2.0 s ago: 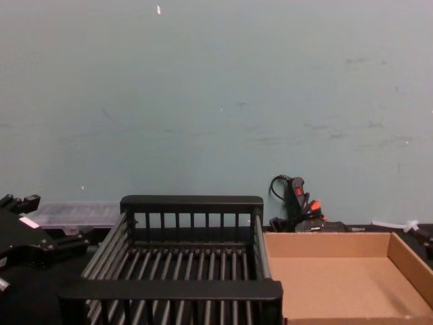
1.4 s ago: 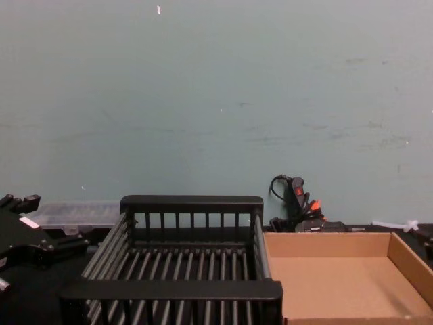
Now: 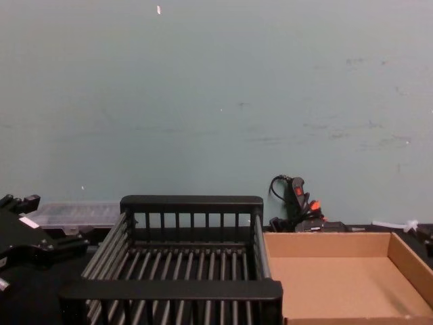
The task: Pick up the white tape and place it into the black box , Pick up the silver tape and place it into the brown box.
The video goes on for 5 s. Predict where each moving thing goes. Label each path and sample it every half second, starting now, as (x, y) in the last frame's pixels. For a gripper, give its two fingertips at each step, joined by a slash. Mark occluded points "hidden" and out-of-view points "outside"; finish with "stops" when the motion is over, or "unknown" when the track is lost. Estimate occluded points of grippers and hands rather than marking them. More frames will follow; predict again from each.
robot's right gripper: (420, 225)/outside (419, 223)/outside (422, 242)/outside (419, 289)/outside outside outside outside outside outside outside outside

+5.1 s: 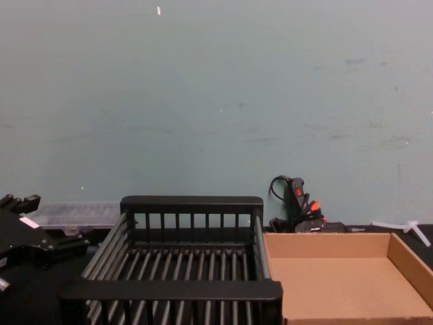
silver tape roll: hidden hidden (408, 291) (393, 248) (380, 232) (370, 259) (369, 268) (371, 279) (372, 290) stops
robot's right gripper: outside outside (419, 262)/(427, 257) (407, 200)/(415, 196) (382, 200)/(389, 196) (374, 233)/(380, 229) (375, 244)/(381, 240) (370, 246)/(384, 238) (360, 251)/(392, 233) (356, 253)/(397, 231) (359, 247)/(402, 227)

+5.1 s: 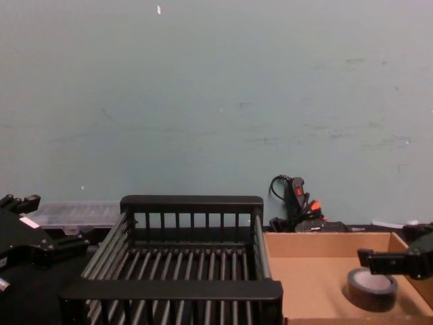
robot's right gripper: (361, 248)/(404, 228) (354, 287)/(396, 259) outside/(370, 317) outside outside outside outside outside outside outside outside

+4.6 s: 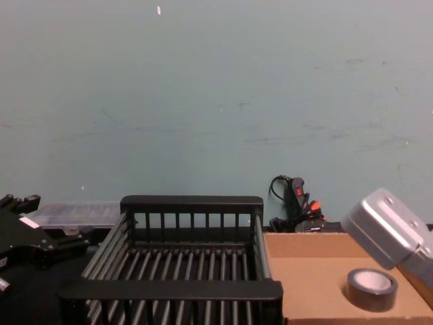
white tape roll: hidden hidden hidden hidden (287, 309) (285, 261) (267, 210) (239, 205) (226, 219) (212, 233) (206, 258)
robot's right gripper: outside outside outside outside (302, 299)/(307, 294) (305, 218)/(310, 214) (283, 177)/(287, 174) (252, 176)/(256, 173) (222, 193)/(226, 191) (219, 214)/(223, 211) (218, 214)/(224, 210)

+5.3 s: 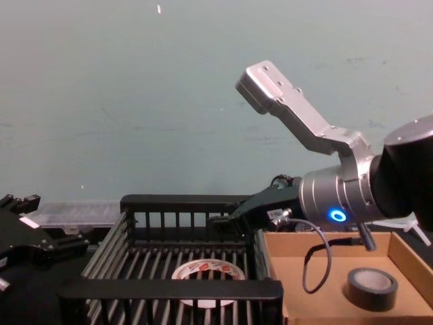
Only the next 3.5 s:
robot's right gripper: (212, 218)/(226, 208) (203, 223)/(234, 202) (217, 211)/(255, 186) (282, 207)/(322, 183) (336, 231)/(378, 208) (350, 238)/(394, 209) (353, 250)/(396, 217) (353, 250)/(397, 217)

